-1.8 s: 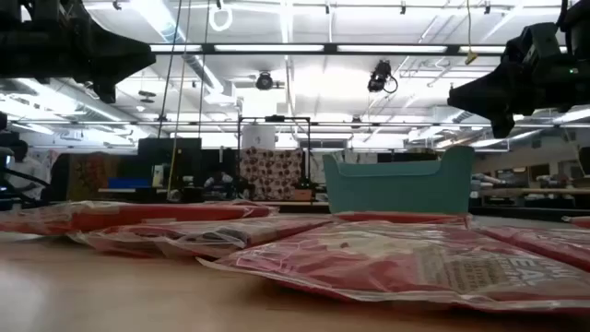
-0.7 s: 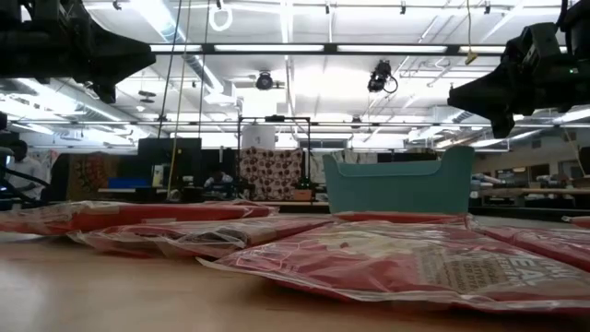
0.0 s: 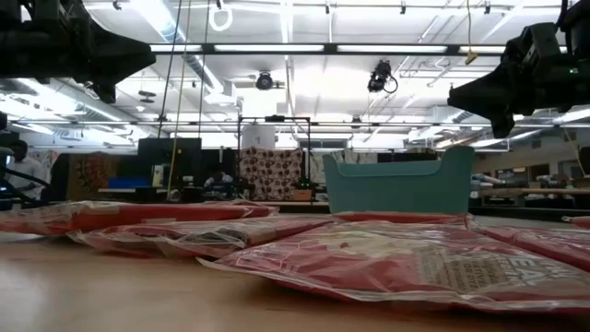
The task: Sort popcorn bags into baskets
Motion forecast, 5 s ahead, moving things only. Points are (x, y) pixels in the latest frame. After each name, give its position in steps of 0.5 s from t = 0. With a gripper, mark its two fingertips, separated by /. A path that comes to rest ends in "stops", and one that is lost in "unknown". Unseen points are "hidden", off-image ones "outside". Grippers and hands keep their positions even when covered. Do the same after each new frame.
red popcorn bag: (175, 214) (175, 214) (175, 214) (175, 214) (175, 214) (175, 214) (175, 214) (171, 215) (173, 205) (220, 151) (301, 101)
robot's left gripper: (156, 57)/(152, 48) (150, 27)/(145, 15) (155, 83)/(151, 71) (168, 128)/(164, 118) (177, 159)/(169, 153) (222, 171)/(222, 172) (230, 197)/(232, 207) (219, 212)/(219, 228) (212, 220)/(211, 225) (242, 143)/(242, 143) (339, 83)/(338, 84)
robot's right gripper: (452, 95)/(450, 103) (452, 95)/(450, 103) (451, 79)/(449, 87) (450, 57)/(447, 66) (431, 75)/(429, 83) (400, 59)/(398, 65) (416, 59)/(413, 64) (425, 55)/(420, 59) (428, 49)/(422, 54) (428, 49)/(422, 55) (449, 16)/(442, 24)

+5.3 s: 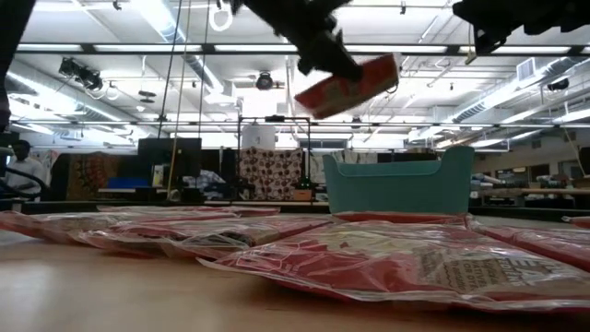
red popcorn bag: (348, 87) (387, 110) (399, 126) (394, 156) hidden hidden hidden hidden hidden hidden hidden
red popcorn bag: (401, 219) (401, 219) (401, 219) (401, 219) (401, 219) (401, 219) (401, 219) (401, 219) (401, 219) (392, 179) (383, 140)
robot's left gripper: (364, 77)/(364, 78) (399, 108)/(400, 110) (413, 117)/(413, 118) (403, 145)/(401, 153) (402, 119)/(401, 126) (410, 142)/(408, 149) (409, 190)/(408, 204) (409, 210)/(406, 228) (405, 228)/(403, 234) (392, 174)/(392, 174) (383, 114)/(383, 114)
robot's right gripper: outside/(456, 7) outside/(457, 8) outside/(457, 1) outside stops

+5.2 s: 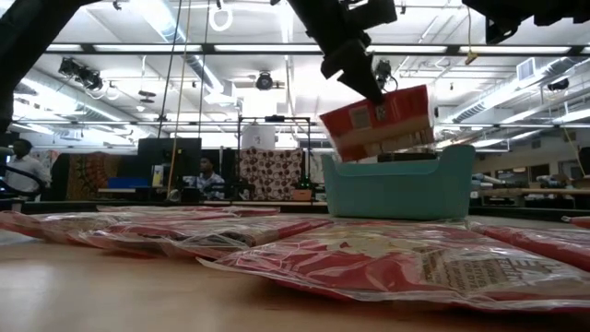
red popcorn bag: (380, 125) (389, 153) hidden hidden hidden hidden hidden hidden hidden hidden hidden
red popcorn bag: (224, 211) (224, 211) (224, 211) (224, 211) (224, 211) (224, 211) (224, 211) (224, 211) (227, 207) (234, 196) (275, 170)
robot's left gripper: (383, 103)/(383, 103) (395, 133)/(395, 133) (389, 154)/(390, 160) (361, 129)/(362, 133) (283, 165)/(280, 168) (269, 178)/(270, 186) (264, 194)/(275, 205) (251, 206)/(265, 221) (238, 214)/(247, 225) (232, 216)/(232, 217) (280, 152)/(280, 152)

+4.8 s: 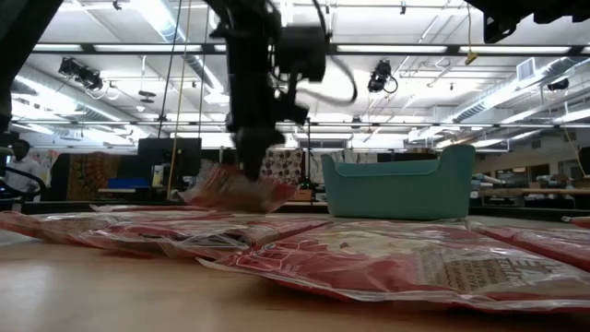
red popcorn bag: (239, 190) (330, 139) (381, 105) (389, 128) (394, 150) (394, 162) hidden hidden hidden hidden hidden
robot's left gripper: (255, 184)/(255, 184) (332, 118)/(332, 118) (377, 89)/(377, 89) (391, 104)/(391, 104) (392, 143)/(392, 143) (390, 147)/(391, 155) (369, 130)/(370, 135) (300, 158)/(298, 163) (234, 165)/(233, 170) (167, 194)/(173, 203) (165, 197)/(172, 208)

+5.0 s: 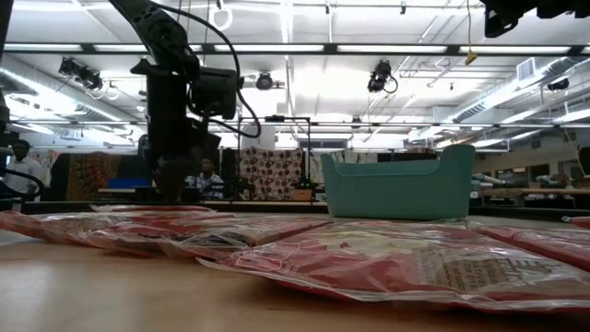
red popcorn bag: (154, 210) (157, 209) (162, 206) (247, 162) (340, 116) (385, 126) (382, 132) (377, 141) (371, 159) hidden hidden
robot's left gripper: (165, 198)/(172, 208) (162, 210)/(165, 221) (163, 216)/(163, 217) (247, 161)/(247, 161) (341, 102)/(341, 101) (389, 119)/(390, 119) (384, 115)/(385, 115) (379, 123)/(379, 123) (365, 133)/(370, 142) (336, 108)/(338, 105) (236, 144)/(231, 136)

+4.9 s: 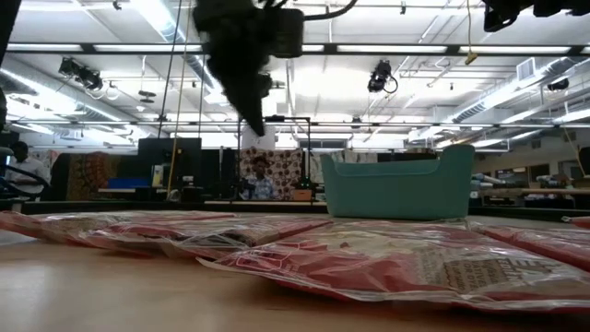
red popcorn bag: (100, 224) (100, 224) (100, 224) (100, 224) (123, 212) (176, 179) (286, 135) (328, 114) (356, 97) (353, 129) (355, 158)
robot's left gripper: (264, 135)/(261, 127) (131, 163)/(108, 161) (52, 165)/outside (57, 211)/outside (34, 229)/(6, 243) (81, 185)/(80, 185) (252, 89)/(252, 88) (326, 56)/(327, 56) (353, 55)/(353, 55) (353, 90)/(353, 90) (364, 128)/(364, 128)

